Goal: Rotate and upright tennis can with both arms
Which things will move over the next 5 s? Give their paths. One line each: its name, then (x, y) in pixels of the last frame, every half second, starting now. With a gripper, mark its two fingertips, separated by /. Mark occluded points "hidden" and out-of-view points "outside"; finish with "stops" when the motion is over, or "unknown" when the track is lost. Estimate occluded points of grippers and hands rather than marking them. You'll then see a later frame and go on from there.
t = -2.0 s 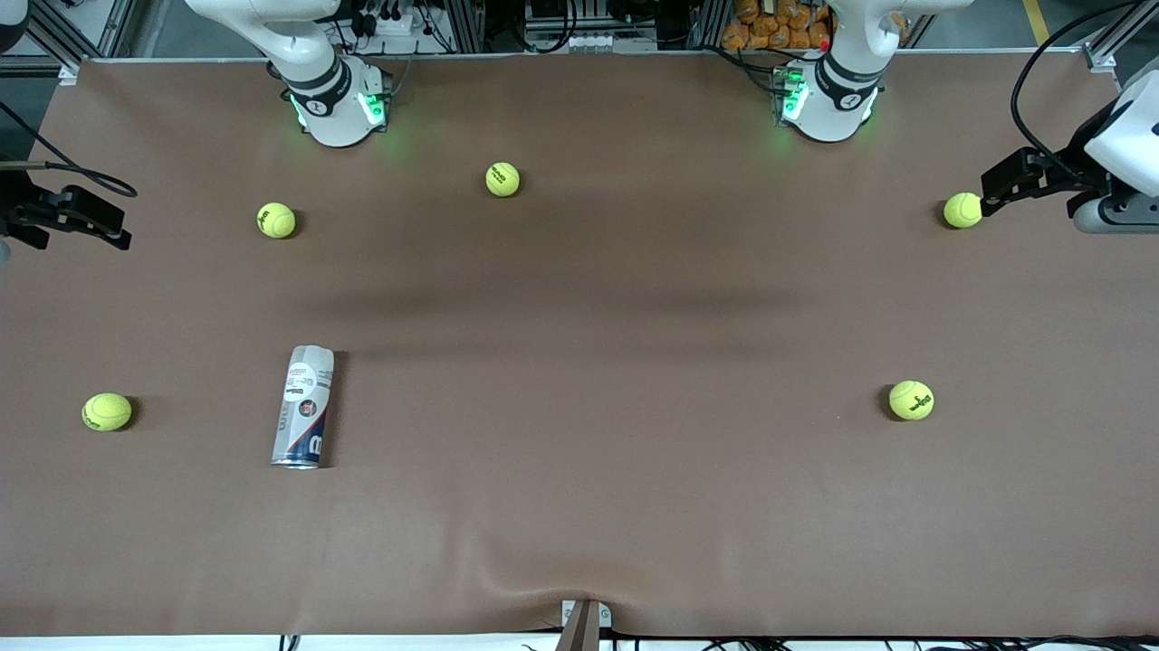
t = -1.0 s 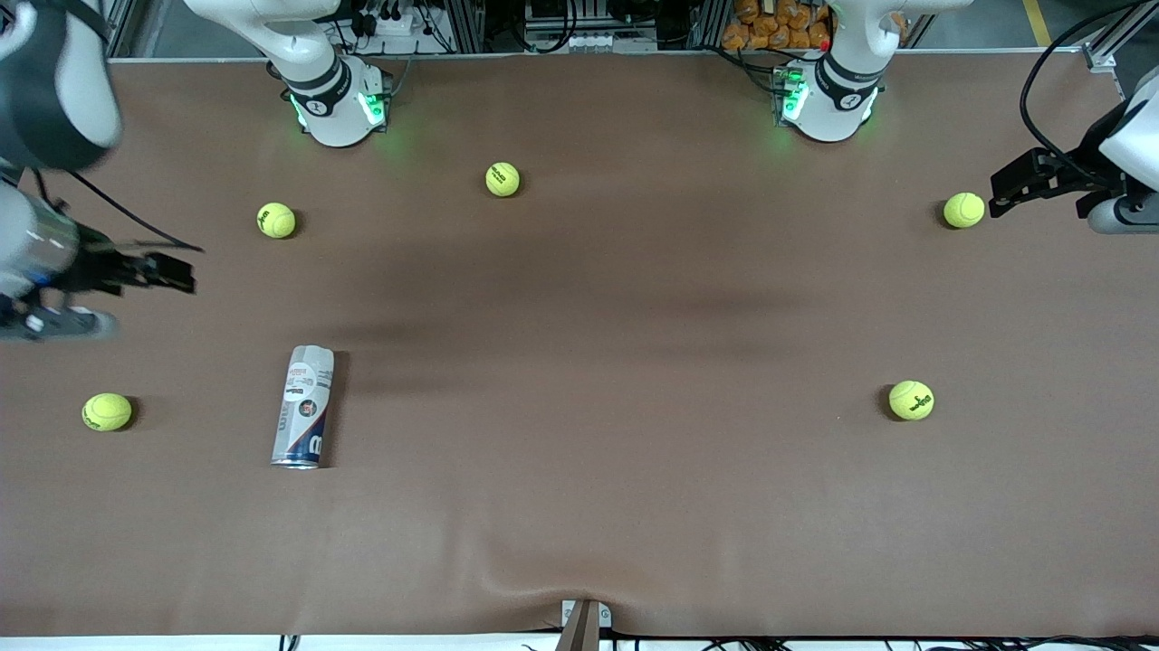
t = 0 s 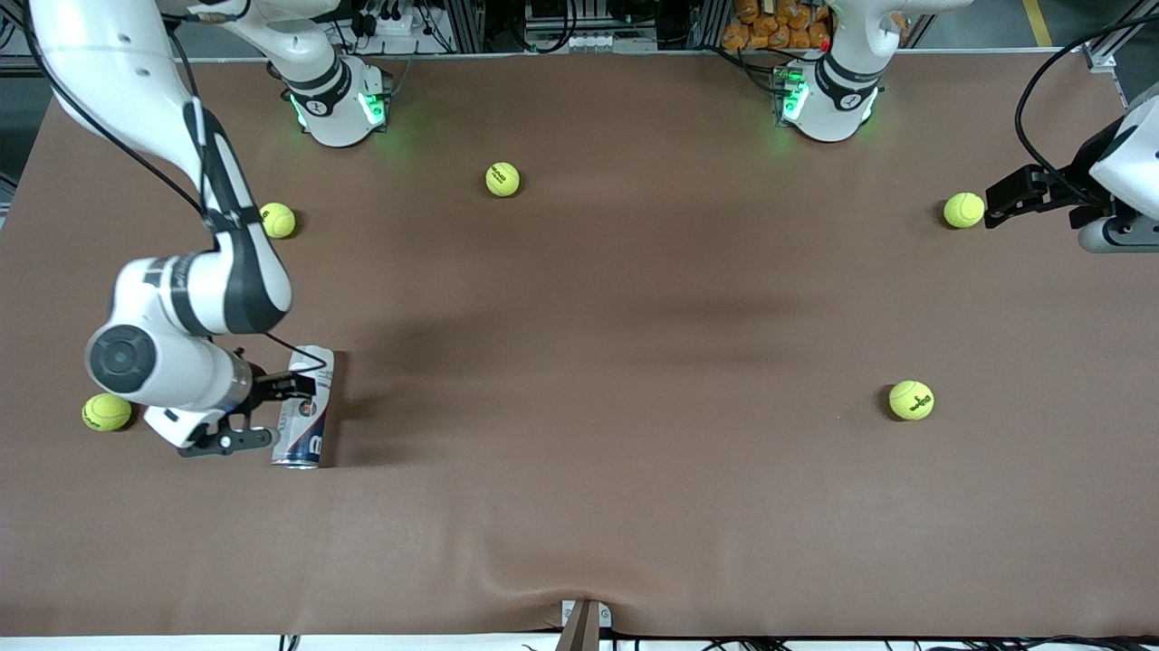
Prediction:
white and blue tennis can: (304, 407) (307, 407) (309, 407) (310, 407) (297, 422) (366, 409) (463, 385) (561, 362) (579, 356) stops
robot's right gripper: (250, 401)/(304, 393) (265, 411)/(316, 404) (283, 403)/(330, 400) (286, 399)/(333, 396) (294, 407)/(321, 402) (268, 452)/(296, 433) (400, 444)/(416, 411) (561, 382)/(558, 348) (574, 377)/(571, 342) (562, 383)/(565, 342) (568, 374)/(568, 331)

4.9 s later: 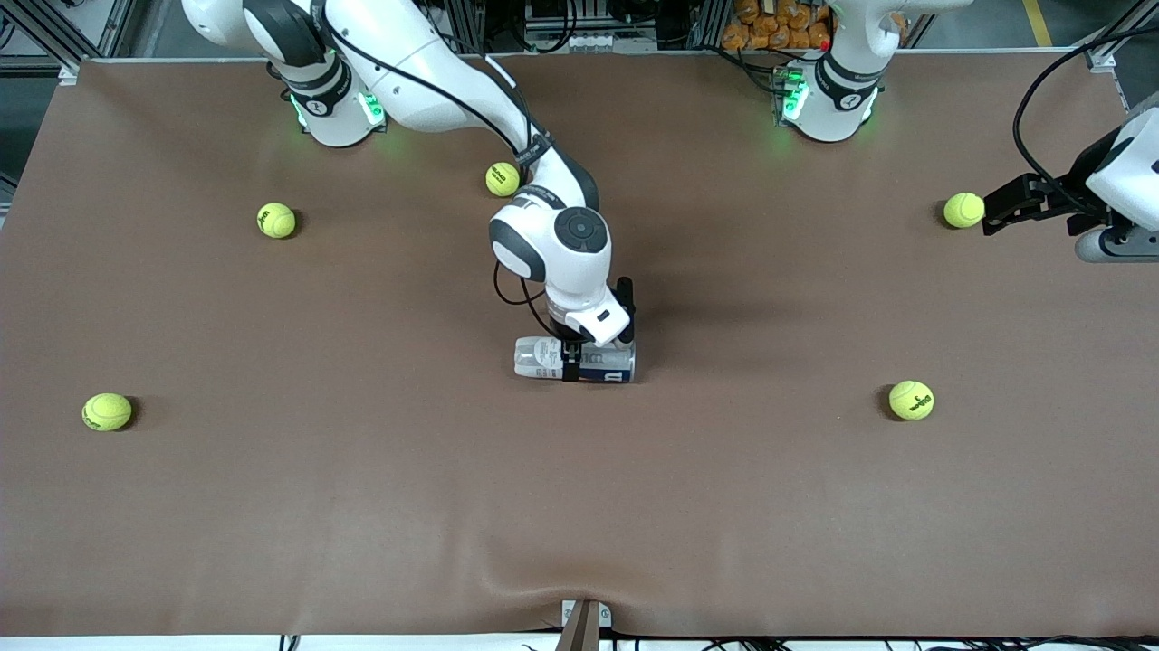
robot's left gripper: (988, 229)/(1067, 228) (990, 229)/(1069, 228) (990, 229)/(1069, 228) (989, 230)/(1068, 229) (989, 231)/(1067, 230) (989, 231)/(1068, 230) (980, 232)/(1057, 233) (845, 294)/(900, 303) (717, 359)/(754, 360) (659, 377)/(686, 370) (637, 384)/(656, 380)
robot's right gripper: (568, 376)/(569, 334) (552, 355)/(557, 308) (388, 402)/(421, 349) (150, 434)/(214, 395) (122, 377)/(191, 358) (96, 290)/(169, 280) (46, 246)/(119, 243) (34, 236)/(104, 236) (31, 225)/(101, 227) (43, 221)/(113, 231) (26, 220)/(99, 225)

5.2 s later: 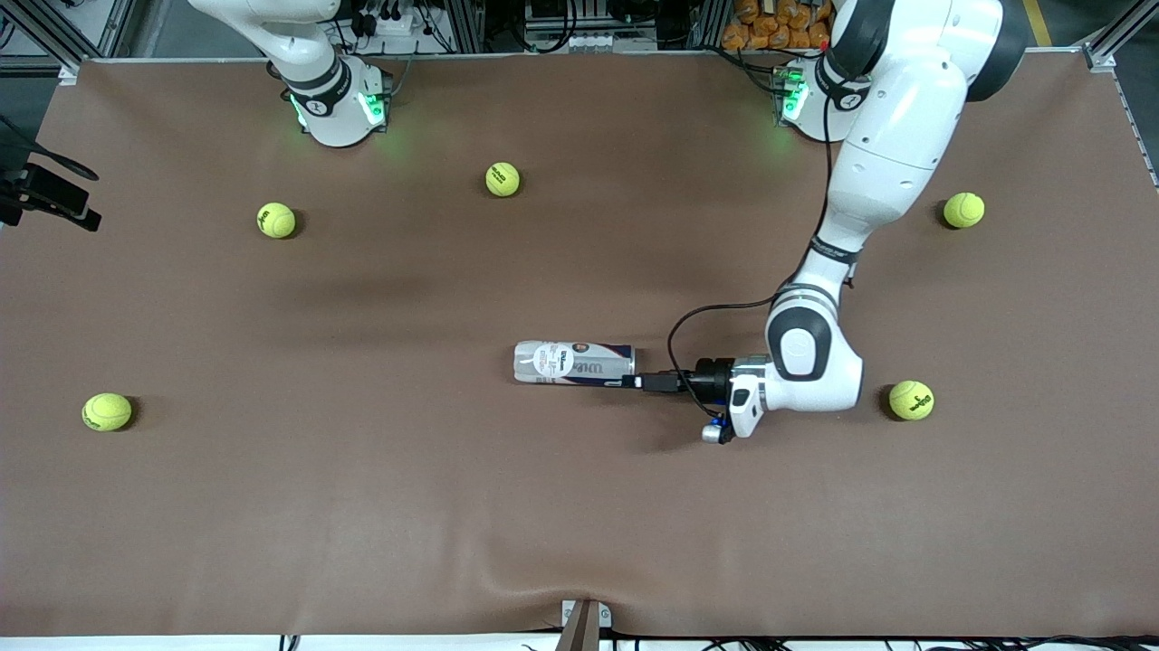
white and blue tennis can: (574, 363) (574, 363) (573, 365) (569, 370) (562, 373) (556, 367) (574, 358) (592, 345) (598, 339) (604, 333) (605, 332)
robot's left gripper: (623, 382)/(639, 379) (611, 380)/(626, 377) (602, 376)/(607, 374) (592, 375)/(593, 375) (588, 382)/(589, 381) (574, 374)/(575, 374) (582, 360)/(584, 359) (586, 337)/(588, 337) (579, 320)/(582, 321) stops

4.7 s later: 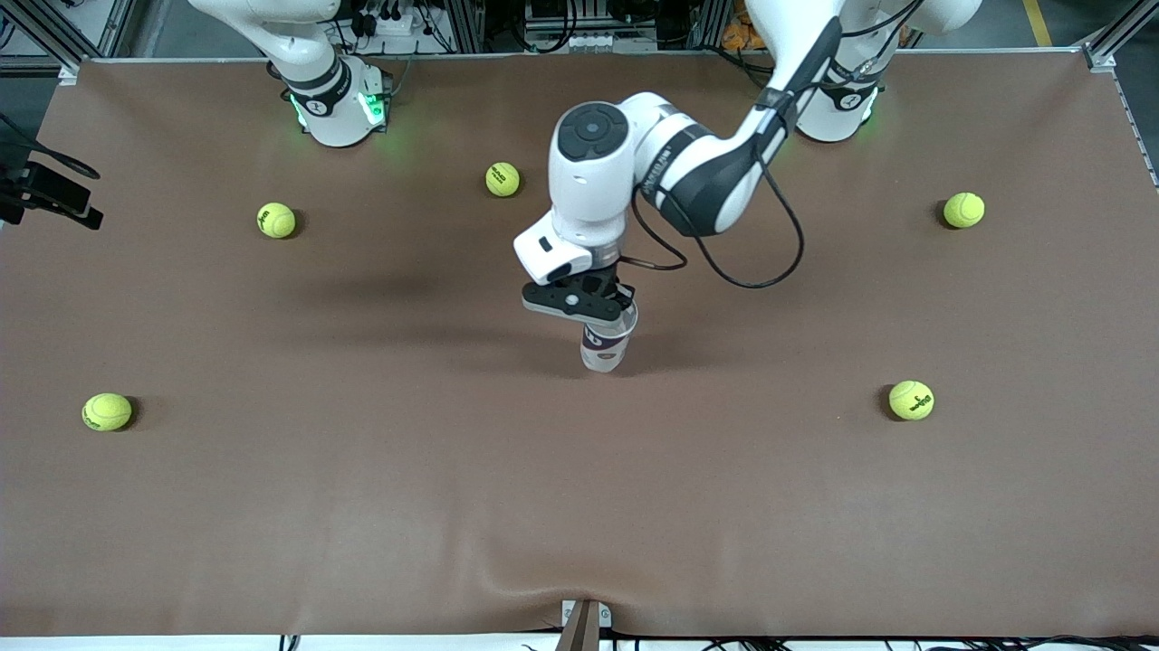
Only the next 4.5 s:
robot's left gripper: (582, 317)/(585, 318) (581, 317)/(584, 318) (581, 320)/(584, 321) (569, 321)/(572, 322) (548, 314)/(582, 323) (556, 294)/(615, 306) (678, 281)/(751, 282) (869, 256)/(949, 257) (955, 233)/(1036, 228) (987, 223)/(1066, 215)

